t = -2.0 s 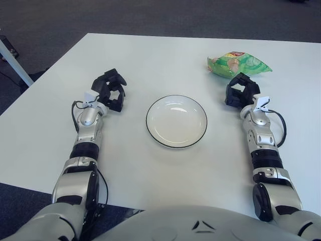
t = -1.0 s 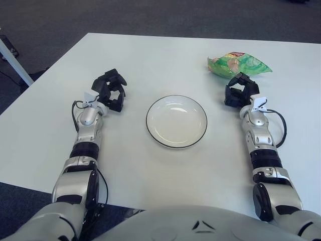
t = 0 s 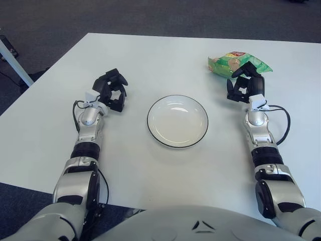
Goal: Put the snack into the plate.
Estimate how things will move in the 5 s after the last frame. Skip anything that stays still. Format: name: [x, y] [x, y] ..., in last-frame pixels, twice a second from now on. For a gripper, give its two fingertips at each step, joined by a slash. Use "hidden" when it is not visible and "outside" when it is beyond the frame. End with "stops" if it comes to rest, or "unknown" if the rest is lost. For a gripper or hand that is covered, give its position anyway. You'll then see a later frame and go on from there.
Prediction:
green bag of chips: [237, 65] [237, 65] [237, 65] [237, 65] [237, 65] [237, 65] [237, 65] [237, 65] [236, 65] [234, 66] [230, 66]
right gripper: [228, 79]/[232, 77] [237, 73]/[241, 64] [244, 66]/[250, 56] [250, 56]/[257, 40] [252, 56]/[257, 27] [249, 58]/[250, 20] [241, 63]/[244, 30] [234, 67]/[237, 40] [229, 70]/[232, 48] [226, 72]/[229, 54] [225, 72]/[228, 56]

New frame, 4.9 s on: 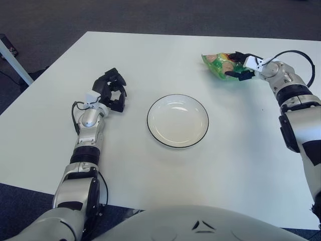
green bag of chips: [231, 66] [229, 67] [226, 69] [225, 73] [222, 75] [220, 75] [224, 80] [230, 86] [237, 92] [237, 93] [237, 94]
right gripper: [225, 73]/[228, 56] [224, 71]/[228, 56] [223, 72]/[225, 60] [222, 73]/[223, 64] [221, 77]/[219, 67] [226, 85]/[217, 69] [235, 89]/[219, 73] [246, 92]/[224, 77] [258, 93]/[231, 75] [266, 96]/[234, 72] [268, 98]/[234, 70]

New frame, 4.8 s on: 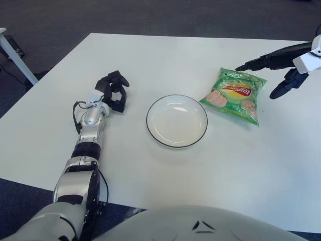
green bag of chips: [237, 94] [237, 94] [238, 94] [238, 93] [240, 90] [240, 89] [239, 89] [239, 89] [238, 89] [238, 89] [236, 90]
right gripper: [271, 97]/[236, 70] [264, 99]/[231, 71] [258, 101]/[226, 73] [251, 102]/[221, 74] [255, 95]/[223, 65] [255, 86]/[225, 54] [255, 86]/[226, 53] [255, 91]/[225, 60] [250, 96]/[220, 68] [251, 98]/[220, 71] [248, 99]/[222, 78]

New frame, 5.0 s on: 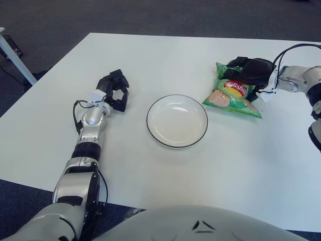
green bag of chips: [236, 90] [235, 90] [234, 90] [232, 82] [228, 70] [224, 61] [213, 63] [203, 66] [204, 78] [205, 91] [206, 104]
right gripper: [248, 99]/[222, 78] [247, 96]/[224, 76] [246, 94]/[227, 75] [245, 85]/[227, 65] [244, 73]/[226, 50] [241, 64]/[223, 38] [233, 65]/[212, 40] [224, 66]/[201, 42] [224, 75]/[197, 55] [224, 85]/[194, 67] [225, 94]/[191, 80]

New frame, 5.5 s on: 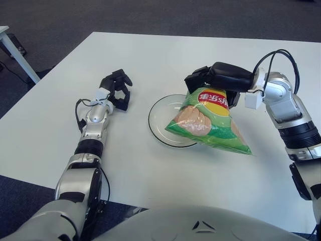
green bag of chips: [207, 116] [206, 122] [204, 126] [197, 124] [192, 123] [190, 122] stops
left gripper: [128, 91]/[132, 85] [129, 91]/[133, 85] [131, 90]/[134, 85] [133, 90]/[135, 85] stops
right gripper: [226, 106]/[191, 93] [225, 110]/[190, 97] [224, 116]/[188, 100] [217, 119]/[182, 100] [213, 117]/[178, 95] [209, 111]/[176, 87] [205, 106]/[174, 78] [213, 94]/[185, 64] [222, 81]/[198, 50] [227, 71]/[211, 39] [232, 62]/[224, 30]

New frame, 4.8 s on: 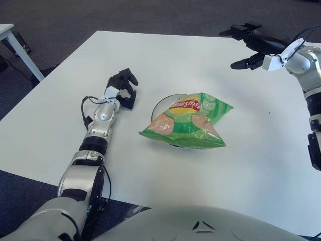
left gripper: [135, 90]/[137, 85] [133, 90]/[135, 85] [133, 90]/[135, 85] [132, 90]/[134, 85] [132, 89]/[134, 84] [131, 88]/[133, 83] [130, 88]/[133, 82] [129, 87]/[131, 82] [128, 86]/[129, 81] [126, 88]/[128, 82] [125, 89]/[127, 84]
right gripper: [231, 67]/[219, 34] [234, 54]/[232, 23] [239, 52]/[239, 27] [242, 53]/[244, 38] [234, 58]/[241, 45] [232, 70]/[239, 59] [233, 78]/[243, 69] [240, 77]/[244, 74] [244, 80]/[246, 77] [244, 83]/[246, 80] [243, 85]/[245, 83]

